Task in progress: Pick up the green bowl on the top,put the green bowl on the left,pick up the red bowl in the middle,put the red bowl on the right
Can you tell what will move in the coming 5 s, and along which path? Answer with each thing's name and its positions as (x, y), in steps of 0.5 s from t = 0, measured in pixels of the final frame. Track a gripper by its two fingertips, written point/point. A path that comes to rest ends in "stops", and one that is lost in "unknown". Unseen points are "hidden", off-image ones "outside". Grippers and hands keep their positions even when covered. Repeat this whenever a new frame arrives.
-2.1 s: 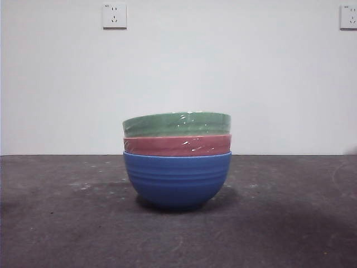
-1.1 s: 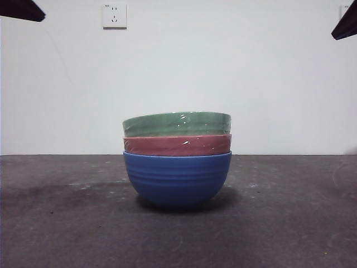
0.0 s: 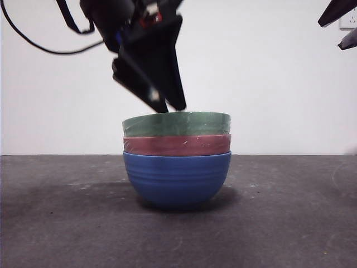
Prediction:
green bowl: (177, 142) (176, 140) (155, 72) (65, 70) (55, 179) (58, 185) stops
red bowl: (177, 161) (177, 161) (174, 160) (173, 160) (173, 160) (173, 160) (173, 160) (173, 160) (176, 159) (181, 157) (204, 129)
left gripper: (166, 114)/(182, 108) (170, 119)/(174, 122) (164, 43)/(168, 44) (86, 43)/(90, 43) (69, 161)/(75, 164) (49, 142)/(69, 144) (17, 50)/(46, 44) (0, 28)/(16, 23) stops
right gripper: (320, 24)/(340, 47) (321, 25)/(340, 47) (321, 25)/(340, 47) (320, 25)/(340, 47) (315, 22)/(336, 45) (281, 23)/(307, 50) (186, 74)/(211, 86) (142, 144)/(163, 141) (146, 152)/(159, 146) (151, 144)/(157, 140) (173, 115)/(178, 111)

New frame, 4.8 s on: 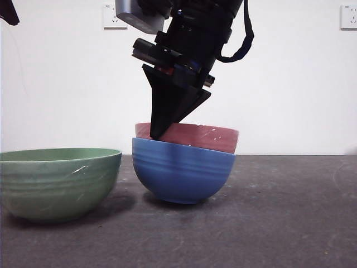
red bowl: (185, 153) (236, 90) (298, 146) (296, 184) stops
blue bowl: (183, 171) (175, 176) stops
left gripper: (0, 28)/(16, 23) (0, 27)/(18, 23) (0, 27)/(18, 23) (0, 27)/(18, 23) (12, 7)/(25, 1) outside outside outside outside outside outside
right gripper: (155, 138)/(160, 135) (204, 78)/(208, 74) (259, 130)/(264, 126) (241, 171)/(261, 165) outside outside outside outside outside outside outside

